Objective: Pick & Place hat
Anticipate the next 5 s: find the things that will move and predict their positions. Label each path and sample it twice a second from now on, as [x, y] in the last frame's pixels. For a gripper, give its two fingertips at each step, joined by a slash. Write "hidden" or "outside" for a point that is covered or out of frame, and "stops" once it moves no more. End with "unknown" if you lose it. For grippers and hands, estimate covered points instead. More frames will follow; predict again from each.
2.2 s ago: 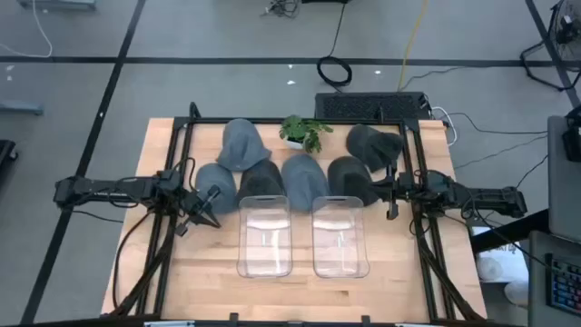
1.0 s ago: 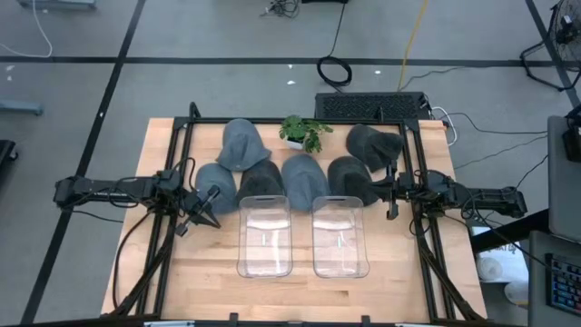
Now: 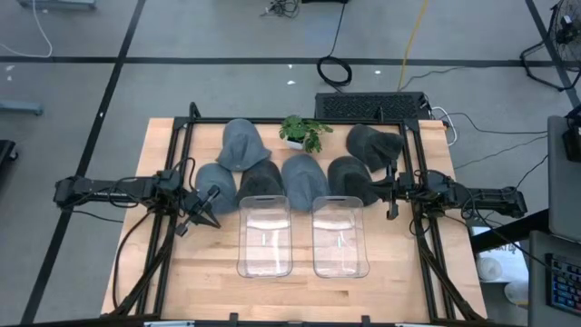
robot's right gripper: [363, 186]/[363, 186] [364, 185]/[364, 185] [370, 172]/[370, 172] [373, 167]/[373, 167] [377, 154]/[377, 154] [378, 141]/[389, 133] [382, 145]/[394, 137] [381, 153]/[392, 145] [380, 156]/[391, 149] [380, 158]/[390, 151] [384, 155]/[384, 154]

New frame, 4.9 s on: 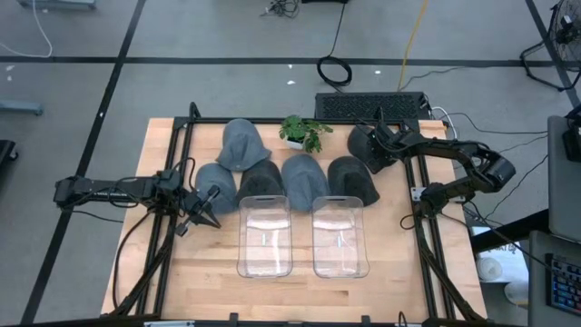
black cap: [374, 148] [371, 143] [366, 137] [360, 139] [345, 144] [329, 161] [326, 171] [326, 172] [328, 183] [336, 210] [344, 229]
robot's right gripper: [384, 155]/[385, 155] [382, 142]/[382, 142] [379, 135]/[379, 135] [375, 137]/[375, 137] [362, 136]/[362, 136] [344, 157]/[344, 157] [342, 163]/[342, 163] [342, 163]/[342, 163] [342, 175]/[342, 175] [350, 201]/[350, 201] [355, 210]/[355, 210]

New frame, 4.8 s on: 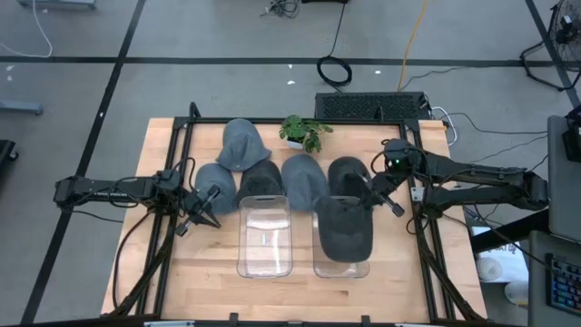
robot's right gripper: [355, 210]/[355, 210] [352, 218]/[352, 218] [349, 221]/[349, 221] [348, 221]/[348, 221] [348, 222]/[348, 221] [343, 215]/[341, 210] [336, 212]/[334, 207] [351, 227]/[351, 227] [361, 235]/[361, 235] [355, 224]/[355, 224] [352, 221]/[352, 221]

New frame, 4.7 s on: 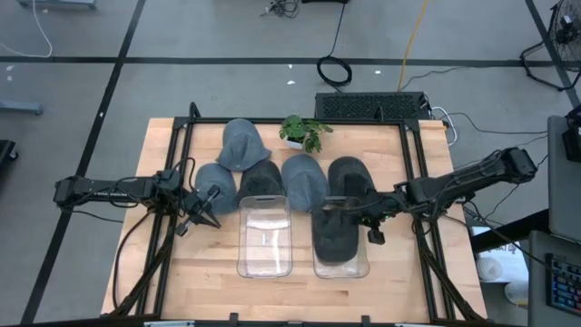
black cap: [352, 182] [352, 182] [352, 182] [352, 182] [352, 182] [352, 182] [352, 182] [352, 182] [352, 182] [351, 179] [348, 167]
robot's right gripper: [354, 222]/[354, 222] [349, 218]/[349, 218] [345, 224]/[345, 224] [340, 235]/[340, 235] [340, 238]/[340, 238] [336, 236]/[336, 236] [335, 242]/[335, 242] [341, 201]/[341, 201] [371, 206]/[374, 201] [365, 208]/[367, 206] [366, 162]/[366, 162]

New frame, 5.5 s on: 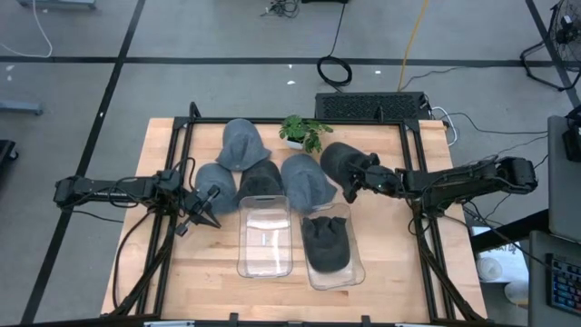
robot's right gripper: [342, 169]/[342, 169] [355, 178]/[359, 172] [359, 193]/[363, 183] [353, 188]/[357, 179] [360, 164]/[361, 163] [355, 163]/[355, 163] [355, 166]/[359, 161] [349, 177]/[358, 168] [362, 183]/[372, 176] [372, 176]/[384, 171] [370, 171]/[381, 169]

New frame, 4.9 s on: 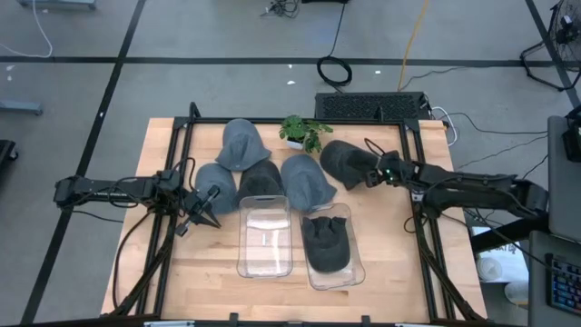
black cap: [348, 163] [348, 163] [344, 157] [342, 155] [342, 158] [340, 159] [335, 156] [334, 154] [333, 152] [333, 156] [333, 168]
robot's right gripper: [371, 171]/[383, 168] [363, 171]/[372, 170] [356, 164]/[364, 164] [355, 149]/[359, 148] [353, 160]/[359, 161] [343, 169]/[350, 170] [337, 166]/[345, 165] [335, 166]/[335, 166] [329, 157]/[329, 157] [339, 151]/[339, 151] [338, 157]/[338, 157]

